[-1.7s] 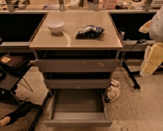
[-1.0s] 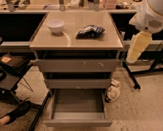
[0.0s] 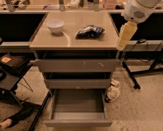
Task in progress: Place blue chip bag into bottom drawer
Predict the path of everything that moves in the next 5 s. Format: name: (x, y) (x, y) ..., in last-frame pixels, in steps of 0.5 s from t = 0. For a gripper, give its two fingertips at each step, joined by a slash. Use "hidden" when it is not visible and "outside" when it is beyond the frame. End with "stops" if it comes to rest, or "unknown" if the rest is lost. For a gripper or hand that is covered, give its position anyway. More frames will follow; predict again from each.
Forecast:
blue chip bag: (90, 32) (90, 32) (90, 32) (90, 32) (90, 32) (90, 32) (90, 32) (91, 32) (91, 31) (91, 33) (95, 29)
robot gripper with yellow fingers: (120, 49)/(122, 15) (107, 46)/(110, 17) (94, 43)/(98, 18) (85, 40)/(90, 20) (83, 35)/(90, 20) (83, 36)/(90, 22) (84, 35)/(89, 24) (86, 33)/(89, 27) (88, 31)/(89, 29) (88, 32)/(89, 30) (94, 27)/(94, 25)

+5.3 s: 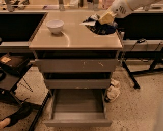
blue chip bag: (100, 25) (102, 25) (103, 31) (103, 41) (102, 53) (102, 68) (99, 77) (92, 93) (85, 109) (85, 108) (84, 106)
robot gripper with yellow fingers: (99, 22)/(100, 20) (102, 22)/(102, 19) (103, 28)/(104, 25) (104, 39)/(105, 35) (104, 52)/(104, 48) (103, 66)/(103, 63) (100, 76)/(100, 73) (93, 92)/(93, 89) (86, 107)/(86, 105) (86, 107)/(86, 105) (84, 105)/(85, 103)

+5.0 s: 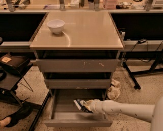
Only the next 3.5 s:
blue chip bag: (84, 106) (83, 105) (82, 105) (83, 106) (83, 110) stops
robot gripper with yellow fingers: (84, 105)/(85, 103) (82, 104)/(83, 102) (81, 104)/(82, 102) (81, 105)/(82, 104) (82, 109)/(83, 107) (81, 111)/(82, 106) (80, 112)/(82, 105) (78, 115)/(83, 103)

